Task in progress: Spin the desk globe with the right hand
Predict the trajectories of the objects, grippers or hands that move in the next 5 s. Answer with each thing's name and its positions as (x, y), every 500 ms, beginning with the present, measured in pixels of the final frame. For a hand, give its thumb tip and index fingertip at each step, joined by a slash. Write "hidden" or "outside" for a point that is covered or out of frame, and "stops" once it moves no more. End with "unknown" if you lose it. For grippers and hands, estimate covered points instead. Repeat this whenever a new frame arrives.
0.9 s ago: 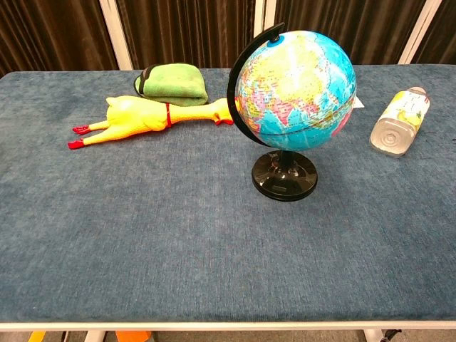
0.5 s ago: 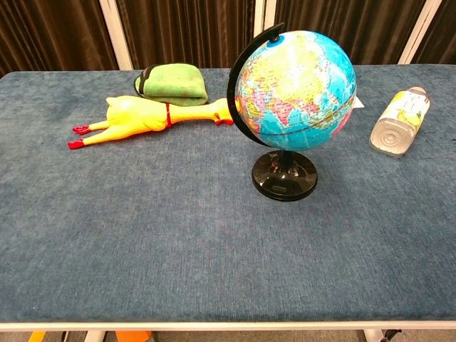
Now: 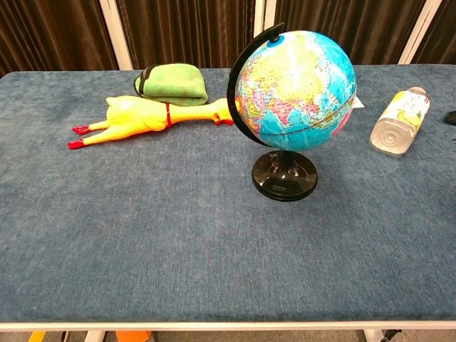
right robot hand: (455, 178)/(445, 118) (455, 116)/(383, 64) (420, 95)/(339, 54) (390, 72)/(321, 40) (419, 57)/(347, 21) (430, 80)/(352, 41) (412, 73)/(342, 42) (434, 73)/(362, 35) (447, 93)/(363, 52) (411, 87)/(337, 52) (390, 60)/(337, 38)

